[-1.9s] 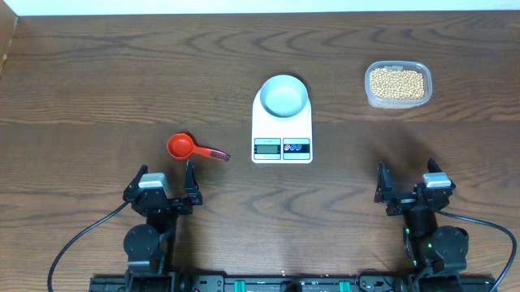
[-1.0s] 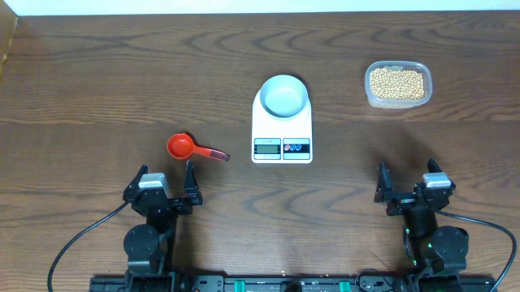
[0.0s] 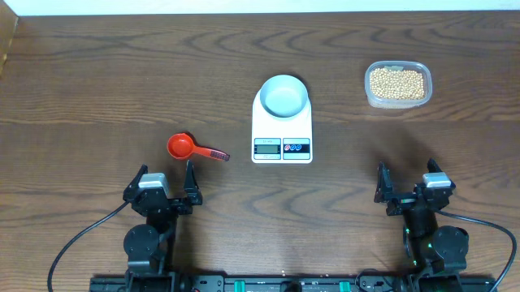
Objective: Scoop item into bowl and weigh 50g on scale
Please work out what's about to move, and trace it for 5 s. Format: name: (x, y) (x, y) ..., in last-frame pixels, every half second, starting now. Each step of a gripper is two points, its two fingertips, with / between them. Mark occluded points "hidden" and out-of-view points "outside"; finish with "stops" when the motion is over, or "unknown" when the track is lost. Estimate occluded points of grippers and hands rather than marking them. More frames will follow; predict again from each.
robot's left gripper: (147, 166)/(190, 164) (147, 166)/(190, 164) (147, 166)/(189, 164) (143, 161)/(186, 159) (139, 139)/(183, 136) (136, 125)/(181, 120) (145, 125)/(187, 118) (163, 129)/(202, 123) (157, 151)/(188, 128) (160, 156)/(187, 130) (163, 161)/(180, 137)

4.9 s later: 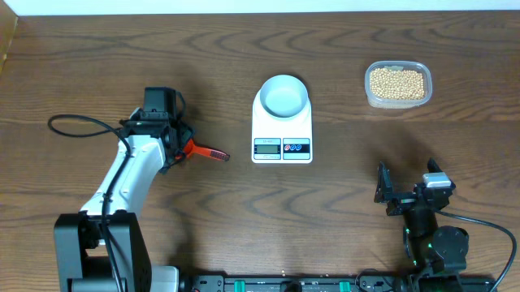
red measuring scoop: (195, 148) (194, 147) (192, 143) (184, 126) (178, 115) (180, 115) (186, 115) (189, 115) (189, 115) (189, 115) (196, 116)
robot's left gripper: (162, 156)/(181, 133) (171, 162)/(180, 148) (175, 155)/(176, 154) (163, 135)/(164, 134) (155, 126)/(155, 125) (156, 126)/(156, 125) (164, 125)/(164, 124) (168, 125)/(168, 123) (169, 125)/(170, 123) (169, 125)/(170, 123) (175, 125)/(176, 123)
robot's right gripper: (382, 164)/(427, 160) (382, 164)/(427, 160) (382, 164)/(427, 160) (382, 164)/(427, 160) (382, 164)/(427, 160) (385, 159)/(432, 154) (390, 152)/(440, 145) (375, 121)/(421, 110) (350, 133)/(386, 114) (350, 116)/(381, 105) (316, 117)/(341, 103)

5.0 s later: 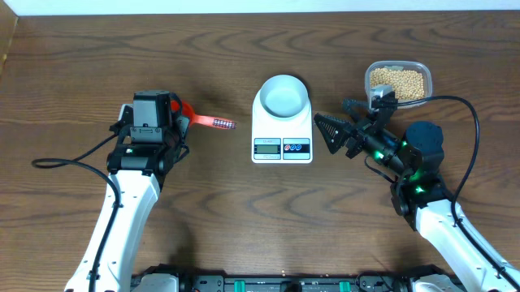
red measuring scoop: (196, 116) (205, 110) (214, 105) (257, 97) (283, 101) (294, 104) (295, 105) (296, 106) (296, 106) (298, 105) (306, 102)
robot's left gripper: (175, 125)/(176, 123) (182, 123)/(183, 122) (199, 108)/(200, 106) (242, 92)/(242, 91) (271, 97)/(271, 96) (283, 102)/(284, 101) (283, 102)/(284, 101) (284, 104)/(284, 103) (283, 105)/(284, 104) (283, 105)/(284, 104) (279, 109)/(291, 96)
robot's right gripper: (316, 117)/(341, 103) (313, 120)/(335, 107) (300, 125)/(318, 113) (291, 129)/(307, 116) (294, 126)/(305, 117) (298, 122)/(302, 119) (302, 118)/(302, 118) (303, 118)/(303, 117) (303, 118)/(303, 118) (303, 118)/(303, 118) (312, 112)/(312, 112)

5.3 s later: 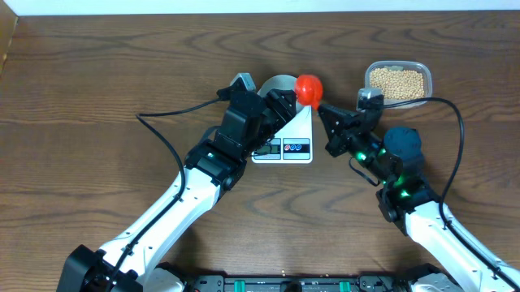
red measuring scoop: (314, 98) (339, 82) (352, 65) (354, 63) (359, 58) (359, 58) (359, 57) stops
robot's left gripper: (277, 107)/(294, 94) (273, 106)/(298, 94) (259, 114)/(286, 100) (265, 106)/(275, 103) (261, 106)/(263, 106) (261, 124)/(262, 124) (282, 147)/(284, 148) (285, 147)/(286, 147) stops
robot's right gripper: (321, 107)/(321, 107) (344, 93)/(344, 93) (354, 75)/(354, 75) (357, 73)/(357, 73) (361, 69)/(361, 69) (360, 68)/(360, 68) stops

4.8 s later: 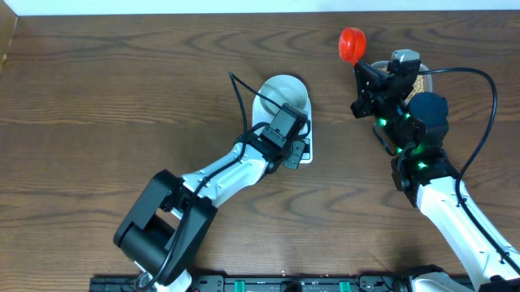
red measuring scoop: (356, 55) (356, 55) (356, 55) (356, 55) (358, 54) (362, 49) (362, 48) stops
robot's right gripper: (358, 65)/(358, 65) (358, 65)/(358, 65) (358, 65)/(358, 65) (358, 65)/(358, 65) (359, 65)/(359, 65) (364, 59)/(364, 59) stops

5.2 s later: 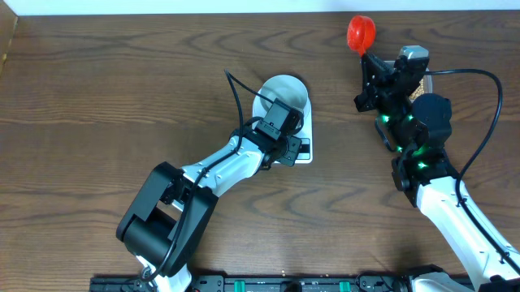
red measuring scoop: (363, 45) (363, 45) (367, 40) (373, 32) hidden hidden hidden (359, 14) (364, 50) (363, 65) (361, 56)
robot's left gripper: (289, 146)/(290, 147) (289, 147)/(290, 148) (289, 145)/(290, 146) (285, 140)/(286, 140) (254, 128)/(256, 128) (217, 128)/(256, 134) (213, 127)/(245, 149) (222, 121)/(248, 151) (216, 110)/(243, 140) (215, 110)/(242, 140) (212, 115)/(239, 143)
robot's right gripper: (365, 57)/(365, 57) (365, 57)/(365, 57) (365, 57)/(365, 57) (375, 45)/(375, 45) (384, 8)/(384, 8) outside (371, 1)/(371, 1) (361, 22)/(361, 22) (365, 58)/(365, 58) (362, 72)/(362, 72) (362, 56)/(362, 56)

